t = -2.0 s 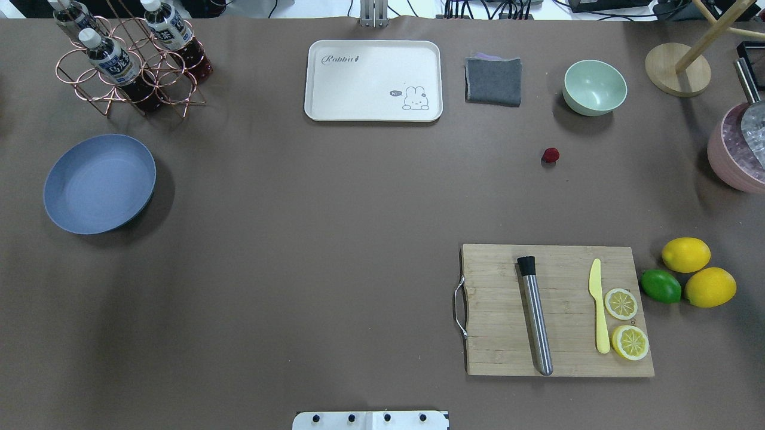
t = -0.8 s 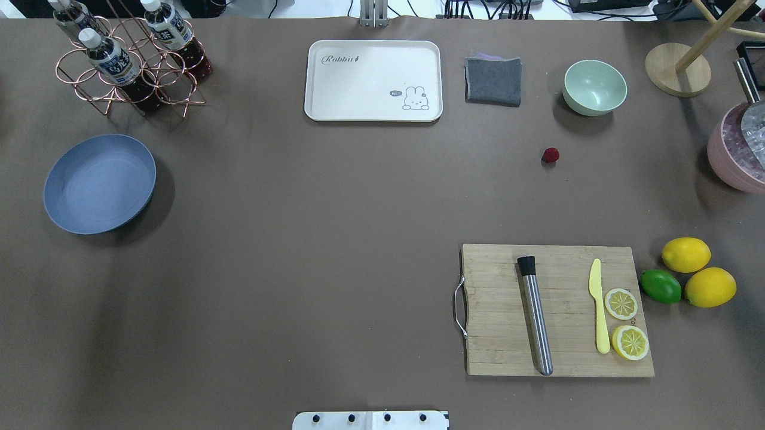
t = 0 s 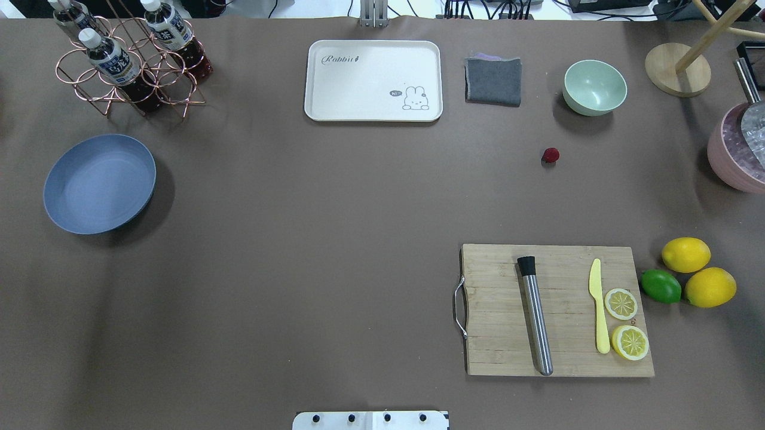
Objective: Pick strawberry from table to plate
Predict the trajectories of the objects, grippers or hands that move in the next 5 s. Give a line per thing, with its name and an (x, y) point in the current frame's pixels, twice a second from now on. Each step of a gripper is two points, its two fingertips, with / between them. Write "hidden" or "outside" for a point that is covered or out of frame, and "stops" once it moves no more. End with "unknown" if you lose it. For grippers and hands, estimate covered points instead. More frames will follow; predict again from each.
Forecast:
blue round plate: (99, 184) (99, 184) (99, 184) (99, 184) (99, 184) (99, 184) (99, 184) (99, 184) (99, 184) (102, 189) (123, 174)
robot's left gripper: outside outside outside outside outside outside/(33, 175) (26, 175)/(63, 178) (26, 179)/(60, 182) (36, 185)/(60, 187) (51, 186)/(53, 187) (70, 170)/(72, 170)
robot's right gripper: outside outside outside outside outside outside outside outside outside outside (711, 139)/(759, 140)

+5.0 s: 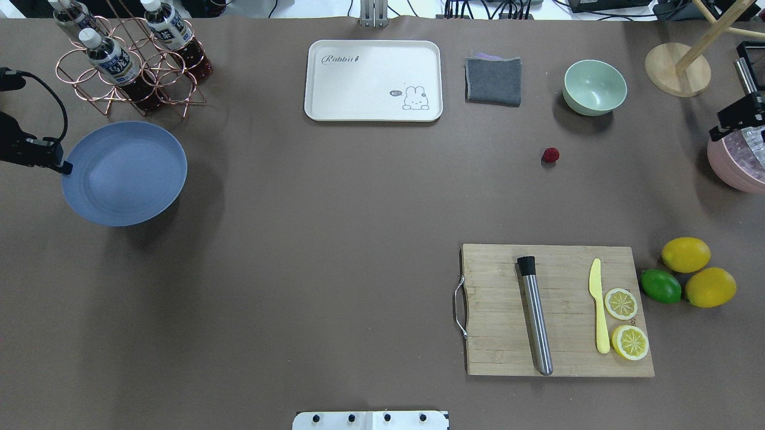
blue round plate: (124, 173) (195, 149) (262, 168) (328, 190) (349, 219) (352, 229) stops
small red strawberry: (550, 155) (550, 155) (550, 155) (550, 155) (550, 155) (517, 153) (437, 153) (382, 200) (360, 234) (350, 234) (351, 234)
robot's left gripper: (72, 169)/(74, 169) (149, 157)/(151, 156) (238, 181)/(240, 181) (281, 215)/(283, 215) (293, 232)/(295, 232) (281, 236)/(308, 229) (223, 199)/(266, 191) (172, 170)/(215, 167) (162, 172)/(206, 169) (158, 172)/(201, 168) (102, 149)/(147, 148)
robot's right gripper: (707, 139)/(754, 140) (612, 145)/(658, 146) (549, 154)/(588, 152) (538, 159)/(569, 157) (538, 156)/(558, 154) (519, 142)/(533, 141) (429, 154)/(444, 156) (364, 213)/(380, 215) (354, 233)/(369, 235) (351, 206)/(393, 212) (482, 131)/(528, 134)

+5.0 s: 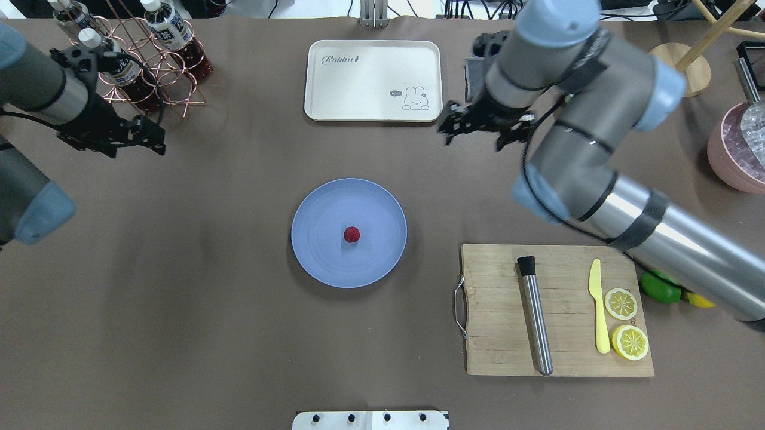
robot's left gripper: (98, 147)/(143, 147) outside/(41, 141) outside outside outside outside outside outside outside outside outside
robot's right gripper: (491, 128)/(536, 132) (678, 108)/(719, 104) outside outside outside outside outside outside outside outside outside

